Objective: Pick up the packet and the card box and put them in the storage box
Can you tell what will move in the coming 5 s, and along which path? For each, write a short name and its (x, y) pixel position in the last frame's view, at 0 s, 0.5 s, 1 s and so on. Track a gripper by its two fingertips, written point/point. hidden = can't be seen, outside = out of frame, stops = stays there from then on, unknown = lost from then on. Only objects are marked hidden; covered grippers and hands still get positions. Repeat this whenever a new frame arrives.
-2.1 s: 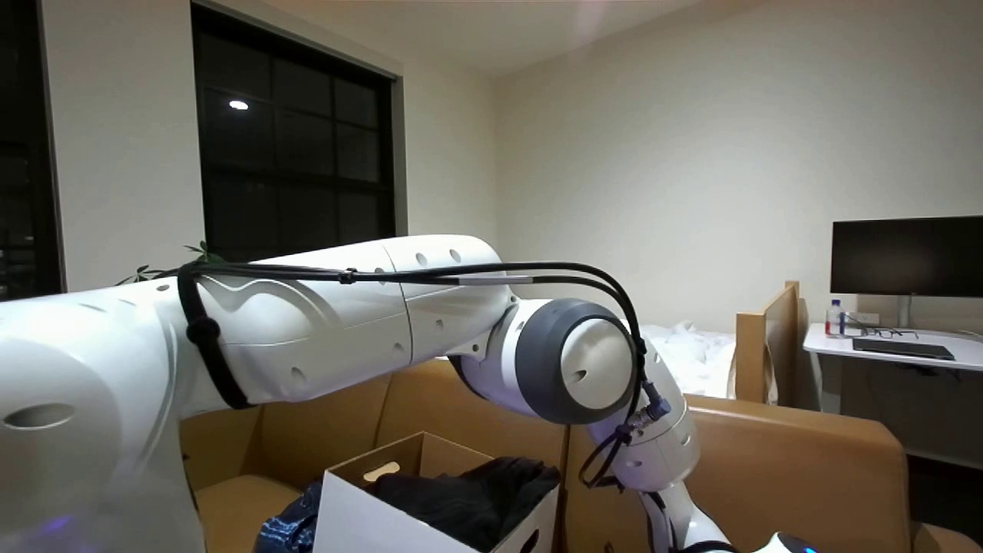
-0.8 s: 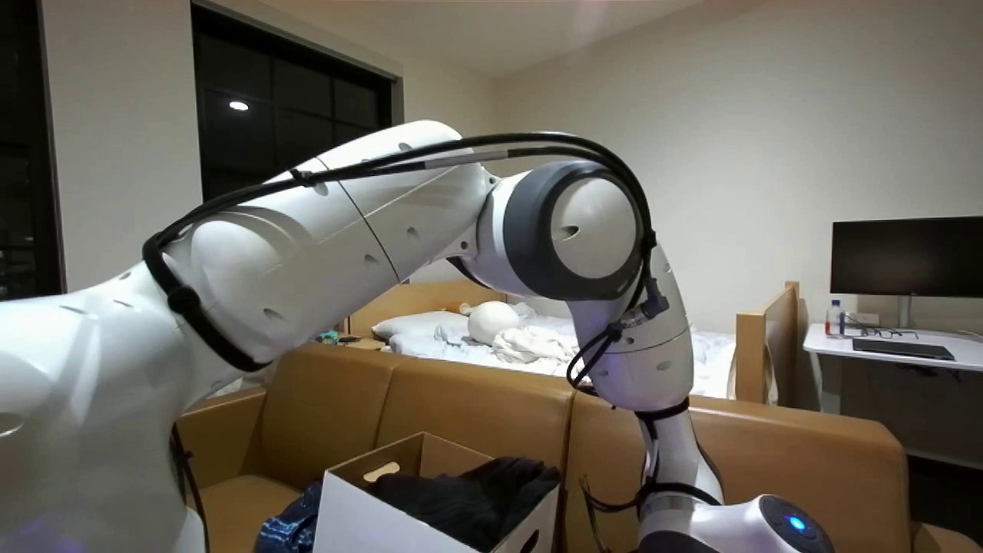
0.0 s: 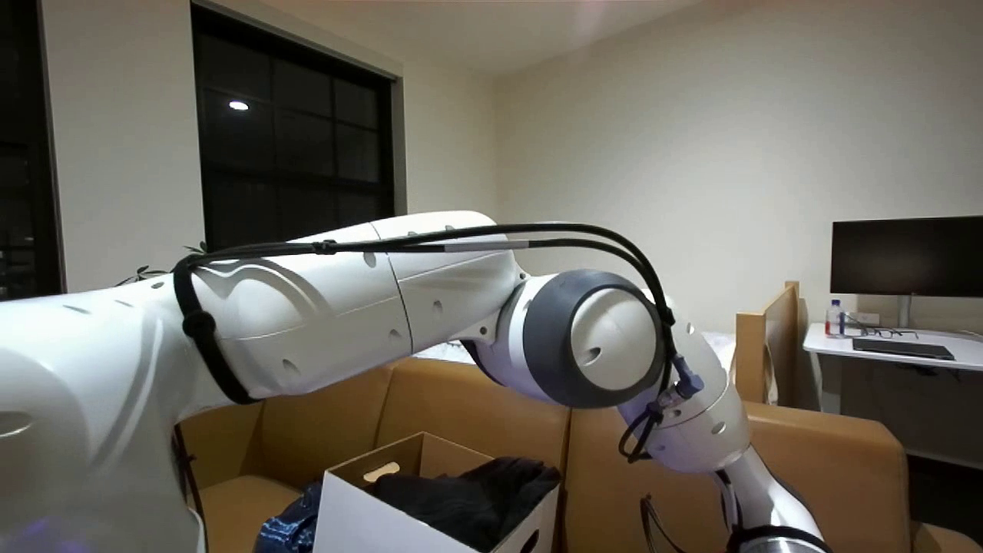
clear and red plastic packet: hidden hidden hidden hidden hidden hidden hidden hidden hidden (663, 544) (631, 521)
gripper: outside outside outside outside outside outside outside outside outside (673, 545)/(676, 546) (638, 491)/(641, 491)

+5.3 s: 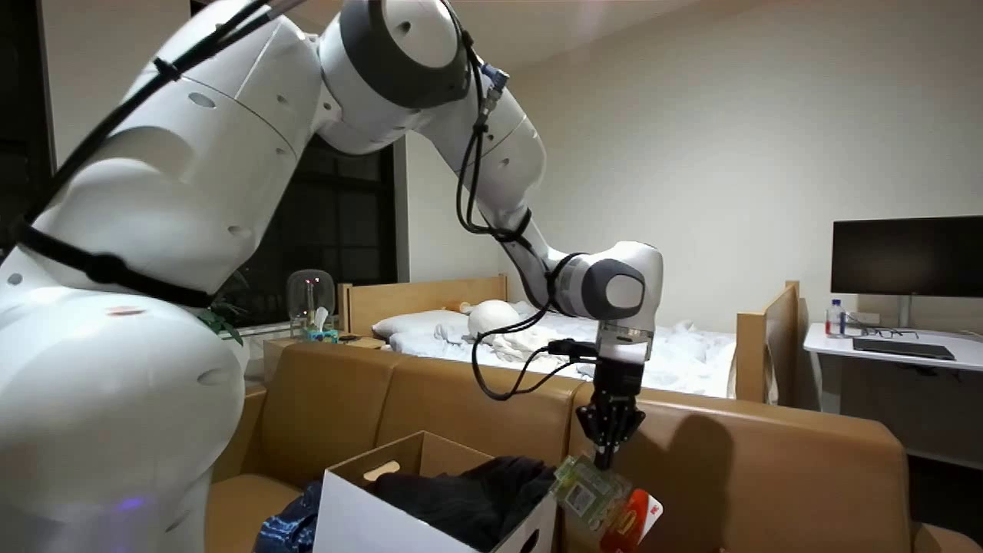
clear and red plastic packet: (605, 504) (522, 433) (482, 501) (473, 537) stops
gripper: (602, 469)/(604, 469) (515, 405)/(517, 404) (462, 377)/(468, 375) (453, 372)/(472, 370) (516, 381)/(548, 383) (611, 489)/(651, 476) outside outside outside outside outside

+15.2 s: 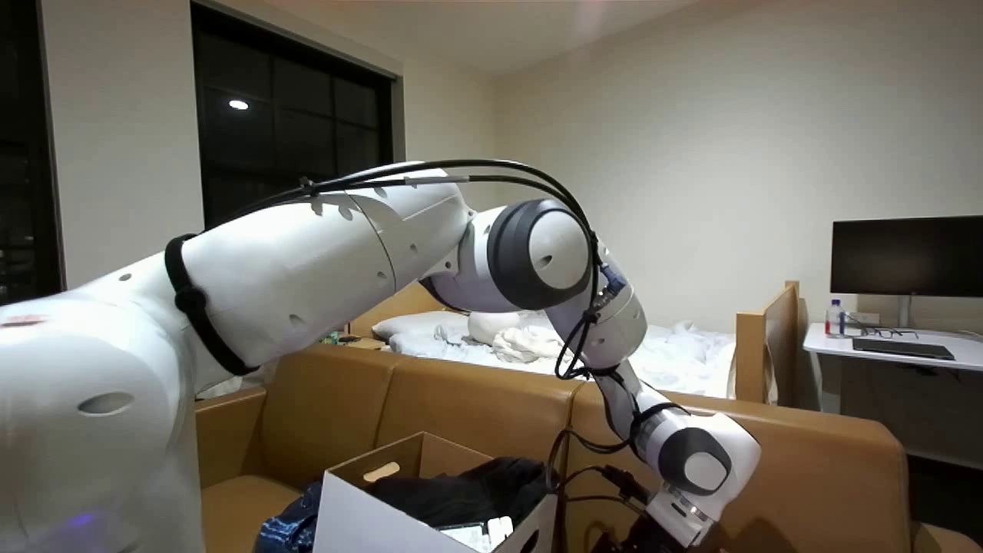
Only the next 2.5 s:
red card box: hidden (562, 537) (473, 482) hidden hidden hidden
gripper: outside (542, 536)/(571, 548) (467, 441)/(492, 450) (429, 403)/(456, 413) (488, 435)/(525, 441) (529, 494)/(576, 481)

